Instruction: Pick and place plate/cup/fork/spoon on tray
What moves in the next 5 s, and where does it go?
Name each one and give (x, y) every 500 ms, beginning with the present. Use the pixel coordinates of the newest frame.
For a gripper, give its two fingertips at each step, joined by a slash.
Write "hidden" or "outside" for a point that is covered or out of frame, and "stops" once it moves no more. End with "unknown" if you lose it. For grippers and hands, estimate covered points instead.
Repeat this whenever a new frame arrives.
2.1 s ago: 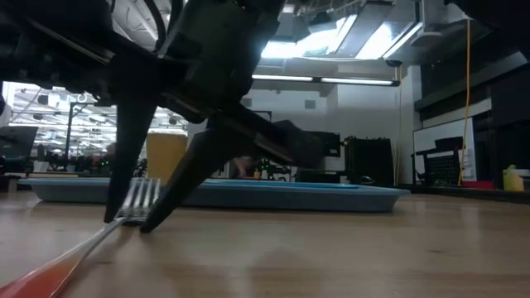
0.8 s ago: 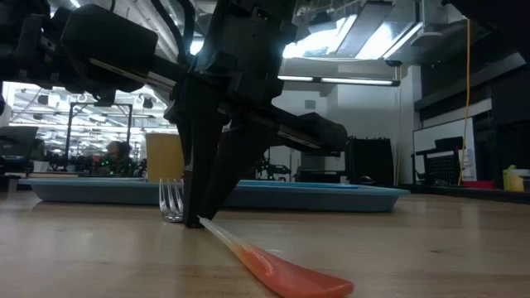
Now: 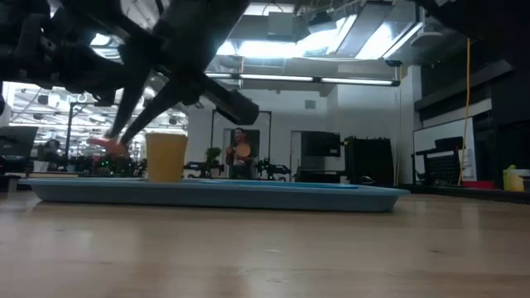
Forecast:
fork with orange handle: (112, 147) (142, 148) (155, 163) (165, 170) (168, 182) stops
robot's right gripper: (116, 133)/(120, 135) (155, 146)/(157, 147) (169, 157)/(171, 158) (173, 160)/(176, 162) (172, 159)/(178, 162) (155, 141)/(162, 145) (176, 149)/(180, 152) (344, 178)/(340, 177) (311, 63)/(307, 64) outside outside

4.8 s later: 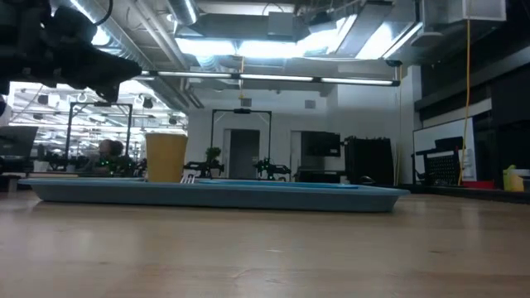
robot's left gripper: (140, 68)/(137, 64) (146, 79)/(144, 76) (148, 85)/(147, 82) (149, 87)/(148, 84) (149, 87)/(148, 84) (149, 88)/(149, 85) stops
robot's right gripper: outside (302, 4)/(300, 7) outside/(350, 3) (368, 2)/(364, 5) (375, 38)/(372, 41) (371, 42)/(368, 45) (379, 38)/(376, 41) (388, 18)/(386, 22) (401, 40)/(400, 44) (390, 83)/(390, 87) (398, 87)/(397, 91)

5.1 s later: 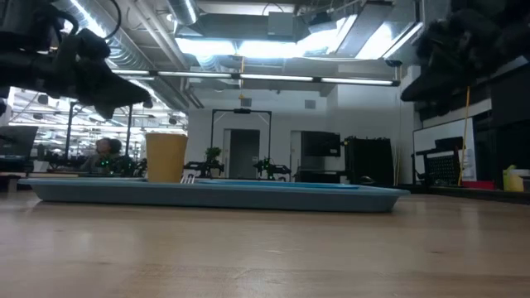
robot's left gripper: (150, 96)/(149, 94) (145, 91)/(143, 87) (145, 89)/(144, 87) (141, 86)/(138, 84) (141, 86)/(139, 84) (140, 76)/(137, 74) stops
robot's right gripper: (402, 95)/(401, 99) (409, 87)/(407, 91) (410, 84)/(408, 88) (410, 84)/(408, 89) (409, 84)/(408, 88) (411, 87)/(409, 91) (411, 88)/(409, 92) (409, 94)/(408, 97) (407, 86)/(405, 89) (408, 93)/(405, 96) (431, 65)/(427, 69)

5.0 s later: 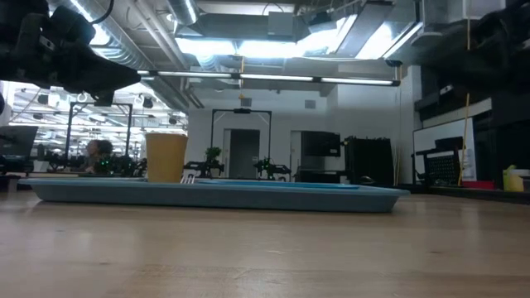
robot's right gripper: (431, 65)/(427, 69) (447, 57)/(440, 61) (440, 61)/(435, 65) stops

